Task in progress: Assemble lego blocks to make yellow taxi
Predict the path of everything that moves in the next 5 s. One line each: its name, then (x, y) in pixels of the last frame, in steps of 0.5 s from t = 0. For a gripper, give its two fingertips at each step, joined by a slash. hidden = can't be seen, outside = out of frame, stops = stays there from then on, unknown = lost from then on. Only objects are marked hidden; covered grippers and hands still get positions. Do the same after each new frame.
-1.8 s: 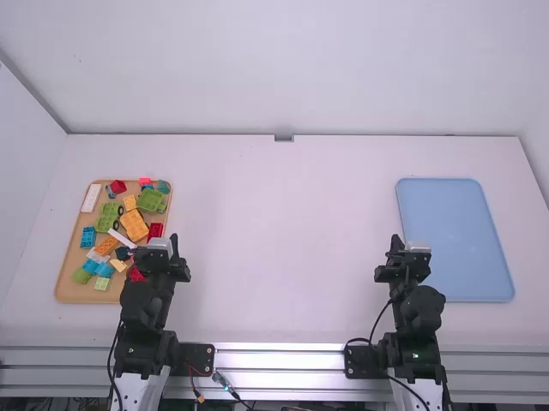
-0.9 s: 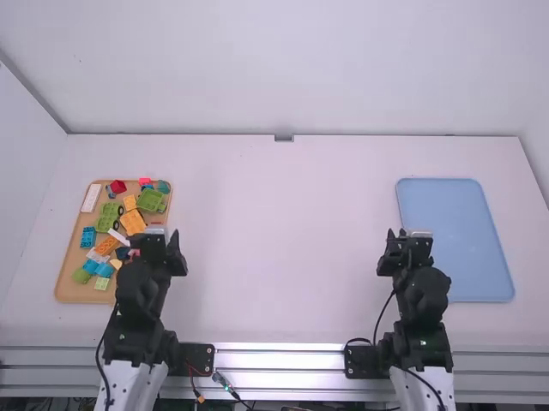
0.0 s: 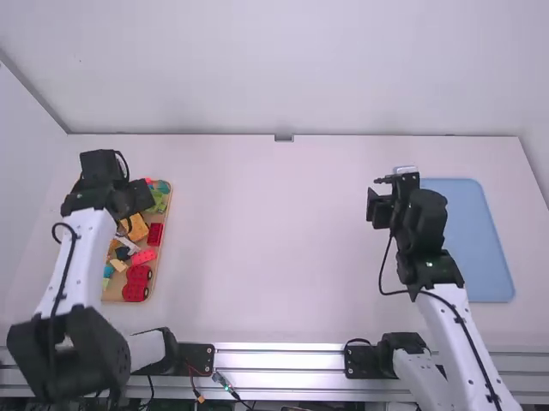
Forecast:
robot's left gripper: (117, 206)/(145, 195) (104, 224)/(135, 207) (112, 228)/(138, 214) (117, 231)/(142, 217) (124, 221)/(149, 210) (132, 216)/(155, 205) (131, 225)/(154, 212) (131, 232)/(149, 218) (130, 231)/(148, 211) (131, 228)/(146, 206) (132, 229)/(144, 206)
robot's right gripper: (368, 189)/(399, 184) (356, 173)/(393, 167) (344, 172)/(382, 164) (341, 171)/(379, 161) stops

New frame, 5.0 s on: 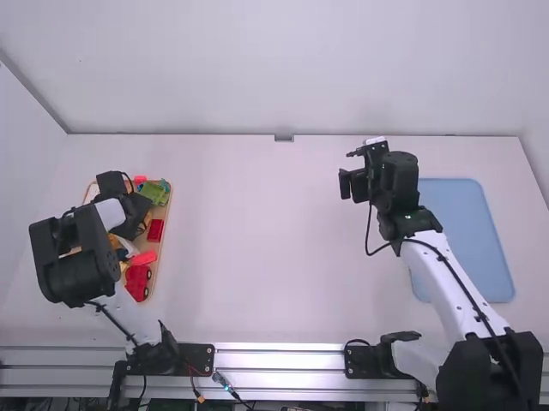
yellow wheeled car base: (138, 218) hidden hidden hidden hidden hidden (135, 223) (135, 223) (136, 221) (136, 217) (139, 205)
teal block: (164, 185) (171, 180) (193, 168) (206, 162) stops
robot's left gripper: (132, 229)/(144, 206) (137, 227)/(147, 206) (140, 233)/(151, 203) (141, 236)/(145, 209) (141, 231)/(147, 206) (138, 230)/(145, 212) (135, 233)/(147, 208) (134, 236)/(146, 212) (132, 234)/(146, 210) (135, 229)/(144, 216) (135, 217)/(149, 204)

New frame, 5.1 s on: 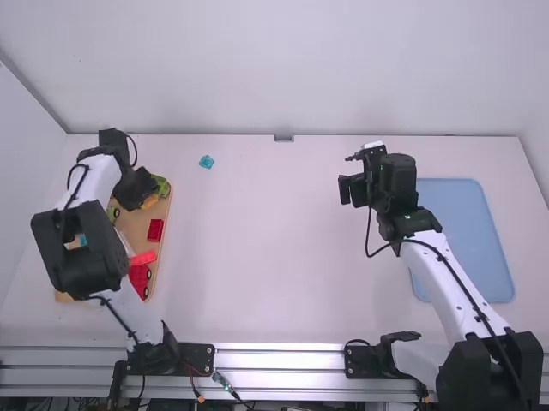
yellow wheeled car base: (143, 197) (225, 227) (275, 251) (275, 258) stops
robot's left gripper: (139, 207)/(154, 195) (245, 220)/(255, 235) (267, 246)/(267, 265) (268, 248)/(268, 272) (261, 239)/(266, 271) (177, 201)/(211, 208) (112, 269)/(134, 244) (108, 282)/(122, 262) (115, 280)/(125, 266) (114, 274)/(126, 261) (116, 274)/(128, 262)

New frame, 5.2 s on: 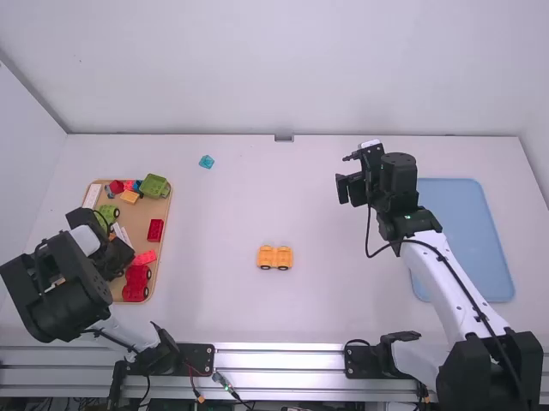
small pale yellow block: hidden hidden hidden hidden (186, 174) hidden hidden hidden hidden hidden (298, 198)
robot's left gripper: (117, 273)/(128, 263) (121, 273)/(129, 265) (123, 272)/(128, 267) (118, 256)/(123, 251) (187, 178)/(194, 178) (276, 186)/(281, 191) (285, 182)/(290, 187) (282, 185)/(286, 192) (280, 186)/(284, 192) (271, 178)/(292, 207) (258, 181)/(277, 208)
robot's right gripper: (337, 176)/(373, 164) (337, 176)/(373, 164) (337, 176)/(373, 164) (326, 174)/(361, 161) (300, 166)/(325, 154) (280, 177)/(295, 166) (283, 182)/(293, 175) (281, 187)/(287, 184) (280, 186)/(284, 184) (279, 188)/(282, 185) (301, 188)/(306, 186)

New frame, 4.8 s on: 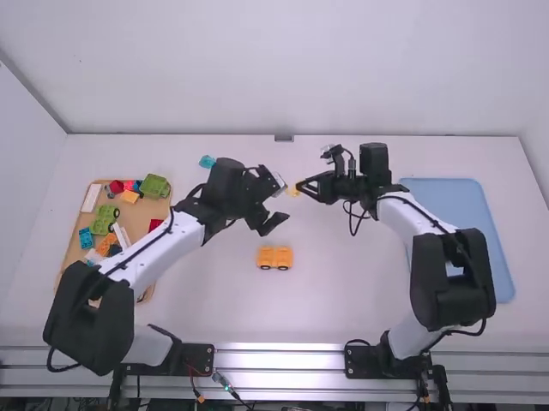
small pale yellow block: (293, 190) (304, 211) (314, 229) (320, 239) (320, 249) (318, 254) stops
robot's left gripper: (268, 187)/(287, 216) (244, 177)/(265, 201) (245, 170)/(266, 194) (245, 168)/(266, 193) (245, 168)/(266, 193) (245, 168)/(266, 193) (245, 168)/(266, 193) (244, 168)/(266, 192) (242, 166)/(265, 190) (254, 189)/(265, 222) (267, 210)/(268, 245)
robot's right gripper: (297, 185)/(301, 183) (302, 197)/(309, 193) (309, 225)/(318, 224) (322, 234)/(329, 240) (323, 244)/(326, 253) (320, 250)/(323, 259) (319, 246)/(324, 264) (310, 190)/(319, 218) (308, 195)/(330, 180) (308, 228)/(321, 192) (316, 260)/(314, 229)

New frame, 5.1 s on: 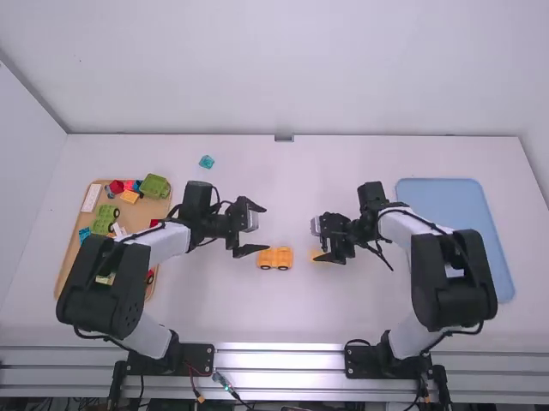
small pale yellow block: (319, 256) (319, 256) (318, 253) (311, 249) (301, 246) (287, 248) stops
robot's left gripper: (267, 211)/(269, 246) (266, 212)/(270, 247) (266, 211)/(271, 244) (269, 226)/(271, 260) (278, 244)/(278, 270) (278, 246)/(278, 264) stops
robot's right gripper: (314, 259)/(311, 230) (315, 263)/(313, 243) (314, 259)/(314, 249) (313, 262)/(313, 253) (296, 253)/(296, 243) (285, 254)/(284, 245) (280, 257)/(280, 248) (280, 255)/(280, 246) (282, 258)/(283, 239) (282, 245)/(282, 245) (281, 249)/(281, 249)

